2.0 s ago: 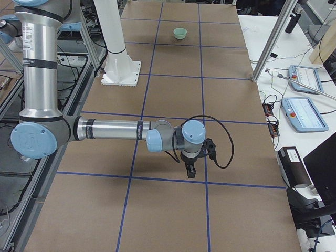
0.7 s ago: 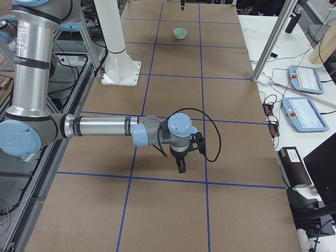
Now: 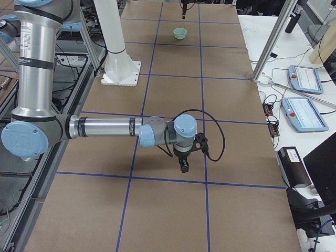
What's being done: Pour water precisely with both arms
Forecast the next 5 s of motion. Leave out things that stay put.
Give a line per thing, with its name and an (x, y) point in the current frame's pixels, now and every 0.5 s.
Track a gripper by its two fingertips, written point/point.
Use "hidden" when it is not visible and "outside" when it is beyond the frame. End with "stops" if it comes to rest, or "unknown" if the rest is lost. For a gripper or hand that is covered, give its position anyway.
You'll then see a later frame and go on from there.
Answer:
light green bowl: (180, 34) (180, 34) (181, 34) (182, 34) (184, 42) (186, 54) (189, 65) (190, 71) stops
robot's left gripper: (186, 23)/(186, 28) (185, 27)/(184, 32) (184, 29)/(184, 33) (184, 31)/(184, 32) (185, 32)/(185, 32) (187, 46)/(187, 46) (189, 62)/(190, 62) (190, 68)/(190, 68) (191, 68)/(191, 70) (192, 64)/(193, 70) (192, 64)/(194, 70)
robot's right gripper: (179, 152)/(183, 169) (179, 152)/(183, 169) (178, 151)/(182, 168) (178, 151)/(183, 168) (183, 146)/(189, 162) (184, 145)/(190, 161) (184, 145)/(190, 161) (184, 144)/(190, 159) (184, 140)/(192, 155) (185, 126)/(192, 139) (186, 126)/(193, 139)

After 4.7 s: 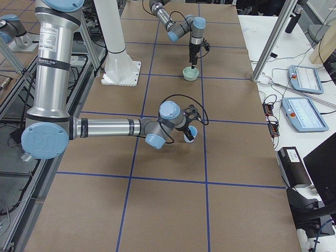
light blue cup: (191, 134) (191, 134) (191, 133) (191, 133) (191, 129) (193, 120) (197, 98) (194, 78) (192, 68) stops
robot's left gripper: (192, 64)/(194, 70) (192, 64)/(194, 70) (192, 64)/(194, 70) (192, 64)/(194, 70) (192, 64)/(194, 69) (193, 63)/(195, 68) (198, 50)/(199, 55) (200, 41)/(201, 45) stops
robot's right gripper: (184, 125)/(192, 137) (187, 125)/(194, 138) (185, 127)/(193, 138) (186, 127)/(194, 138) (188, 127)/(195, 137) (192, 119)/(198, 126) (197, 94)/(202, 100) (190, 72)/(195, 74) (191, 69)/(196, 69) (190, 73)/(196, 70) (189, 74)/(196, 69)

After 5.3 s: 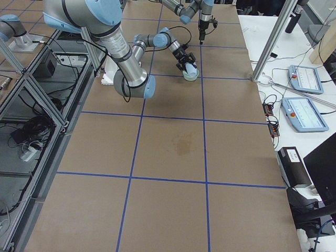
light blue cup: (191, 70) (191, 69) (191, 68) (195, 77) (198, 86) (200, 102) (199, 125) (197, 152) (196, 153) (195, 154) (192, 154)
robot's right gripper: (189, 74)/(196, 69) (188, 75)/(195, 69) (189, 72)/(196, 67) (190, 73)/(195, 72) (197, 81)/(199, 87) (200, 107)/(201, 116) (200, 133)/(200, 143) (197, 148)/(198, 159) (197, 149)/(197, 161) (195, 150)/(195, 162) (192, 147)/(192, 161)

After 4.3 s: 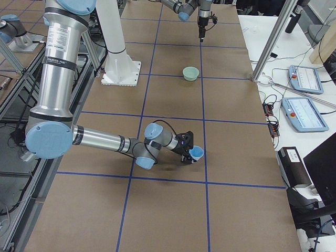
light green bowl: (191, 74) (191, 74) (191, 74) (191, 74) (191, 74) (191, 74) (191, 74) (190, 69) (188, 56) (187, 42) (186, 33)
robot's left gripper: (201, 40)/(202, 44) (201, 40)/(202, 44) (201, 40)/(202, 44) (201, 40)/(202, 44) (200, 44)/(202, 48) (191, 59)/(192, 65) (189, 66)/(189, 72) (190, 70)/(190, 70) (192, 56)/(192, 56) (189, 38)/(189, 38) (188, 29)/(188, 29)
robot's right gripper: (196, 150)/(196, 161) (193, 148)/(194, 163) (189, 145)/(190, 160) (190, 148)/(192, 164) (198, 150)/(201, 168) (198, 159)/(203, 177) (197, 162)/(205, 181) (198, 162)/(206, 180) (199, 159)/(207, 177) stops

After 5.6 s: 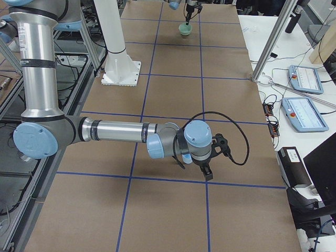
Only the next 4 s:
robot's left gripper: (188, 27)/(188, 27) (191, 22)/(190, 24) (196, 10)/(194, 13) outside/(195, 2) outside/(193, 1) outside/(190, 1) stops
robot's right gripper: (199, 157)/(207, 175) (200, 157)/(208, 175) (203, 153)/(211, 171) (205, 153)/(212, 171) (207, 150)/(214, 167) (206, 150)/(213, 167) stops

